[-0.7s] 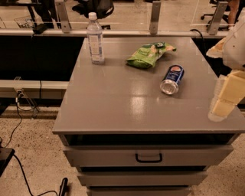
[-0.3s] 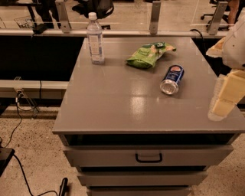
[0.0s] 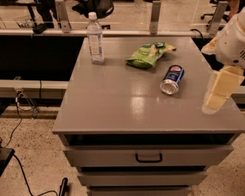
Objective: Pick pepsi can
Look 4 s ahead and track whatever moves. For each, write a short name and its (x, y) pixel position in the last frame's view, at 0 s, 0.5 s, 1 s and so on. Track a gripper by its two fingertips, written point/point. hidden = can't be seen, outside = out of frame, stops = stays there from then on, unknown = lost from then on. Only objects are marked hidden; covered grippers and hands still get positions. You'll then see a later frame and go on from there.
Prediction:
blue Pepsi can: (172, 80) (172, 80) (172, 80) (172, 80) (172, 80) (173, 80) (174, 83) (176, 82) (179, 75)
robot gripper: (207, 111)/(202, 51) (198, 99)/(198, 47) (193, 92)/(191, 46) (192, 90)/(180, 47) (193, 93)/(171, 52) (190, 96)/(167, 59) (182, 97)/(165, 71) (178, 95)/(165, 76) (182, 88)/(170, 68)

